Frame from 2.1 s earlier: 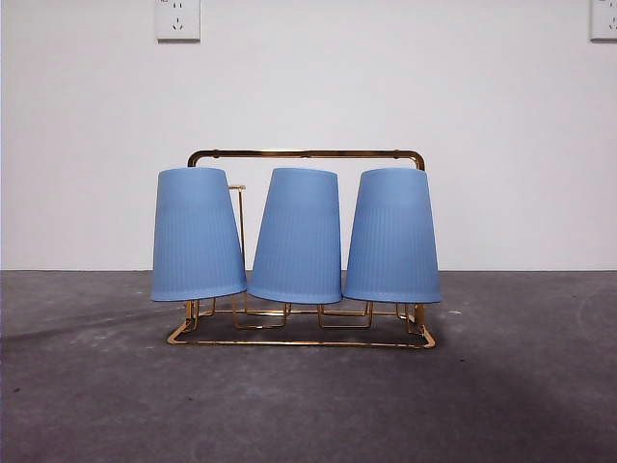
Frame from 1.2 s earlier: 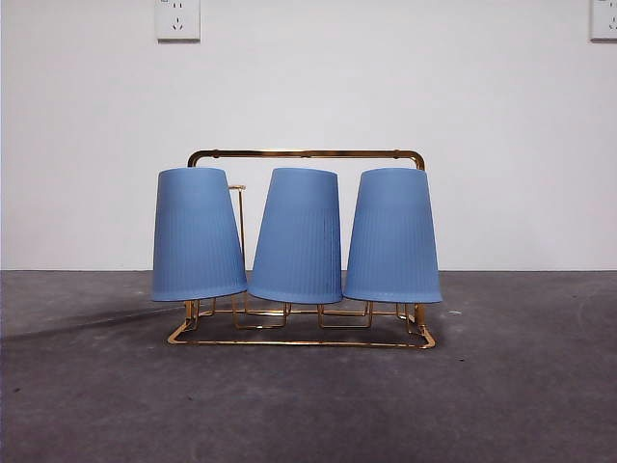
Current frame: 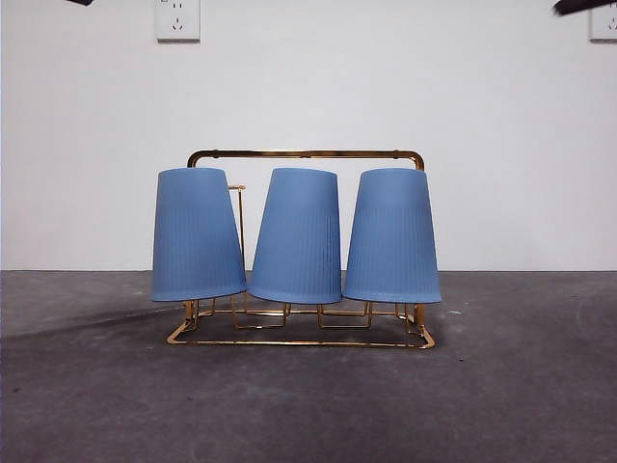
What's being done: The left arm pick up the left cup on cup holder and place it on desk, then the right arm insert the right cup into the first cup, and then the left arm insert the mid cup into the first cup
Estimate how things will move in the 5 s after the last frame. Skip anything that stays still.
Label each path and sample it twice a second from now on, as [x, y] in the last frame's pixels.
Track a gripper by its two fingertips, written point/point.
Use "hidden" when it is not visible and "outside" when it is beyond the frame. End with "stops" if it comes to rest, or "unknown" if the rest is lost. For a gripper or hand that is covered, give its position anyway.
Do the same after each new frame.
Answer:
blue ribbed cup: [392, 237] [392, 237] [393, 237] [395, 219] [403, 145] [419, 93] [353, 204] [299, 303] [291, 332] stops
left gripper: [159, 0]/[90, 3] [130, 0]/[59, 8] [116, 0]/[45, 1] [116, 0]/[46, 1] [116, 0]/[46, 1] [116, 0]/[47, 1] [116, 0]/[47, 1] [116, 0]/[47, 1] [116, 0]/[48, 1] [125, 0]/[57, 23] [154, 33]/[88, 88]
right gripper: [487, 0]/[555, 11] [393, 73]/[466, 122] [360, 174]/[431, 195] [365, 174]/[433, 183] [376, 89]/[449, 106] [384, 13]/[478, 43] [309, 116]/[417, 135] [247, 224]/[353, 226] [218, 216]/[338, 229] [333, 0]/[436, 15] outside

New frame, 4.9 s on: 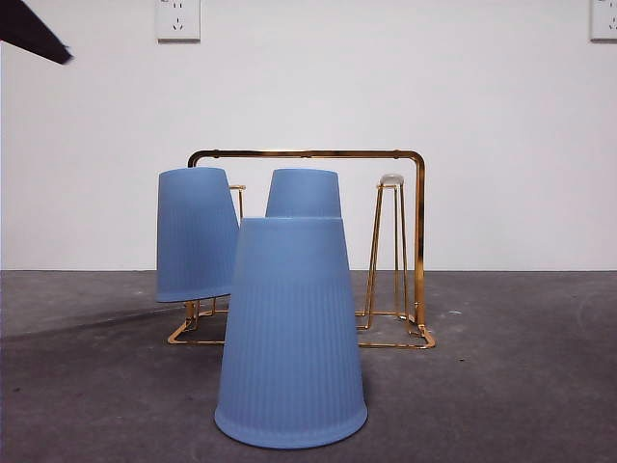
blue ribbed cup: [199, 235] [199, 235] [203, 231] [177, 124] [194, 80] [283, 164] [287, 279] [289, 292] stops
left gripper: [135, 0]/[70, 60] [228, 161]/[156, 197] [223, 175]/[162, 193] [187, 61]/[122, 86] [206, 16]/[123, 31] [302, 67]/[221, 109] [321, 175]/[237, 195] [290, 4]/[202, 63] outside outside outside
right gripper: outside outside outside outside outside outside outside outside [304, 0]/[381, 34] [256, 136]/[336, 154] [266, 178]/[334, 185]

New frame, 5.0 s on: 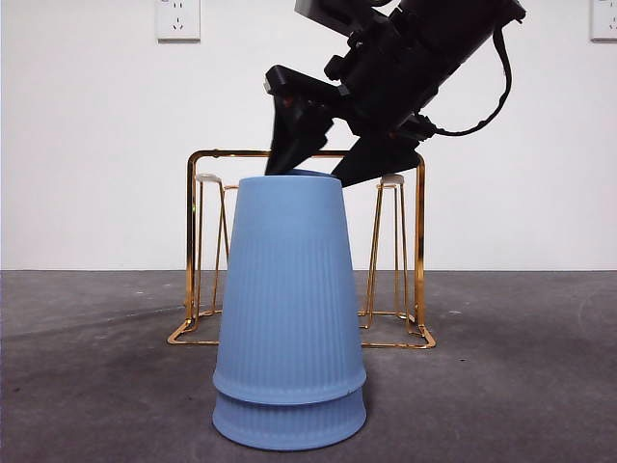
blue ribbed cup: [289, 335] [289, 335] [289, 335] [289, 335] [289, 335] [276, 331] [270, 335] stops
blue ribbed cup: [289, 292] [289, 292] [289, 292] [289, 292] [289, 292] [276, 287] [270, 291] stops
blue ribbed cup: [300, 237] [299, 209] [354, 42] [329, 65] [299, 130] [279, 211] [270, 248] stops
right gripper: [266, 179]/[334, 186] [277, 149]/[339, 154] [332, 6]/[413, 6] [300, 0]/[396, 2] [265, 40]/[357, 68] [241, 125]/[333, 137] [240, 71]/[336, 107] outside outside outside outside

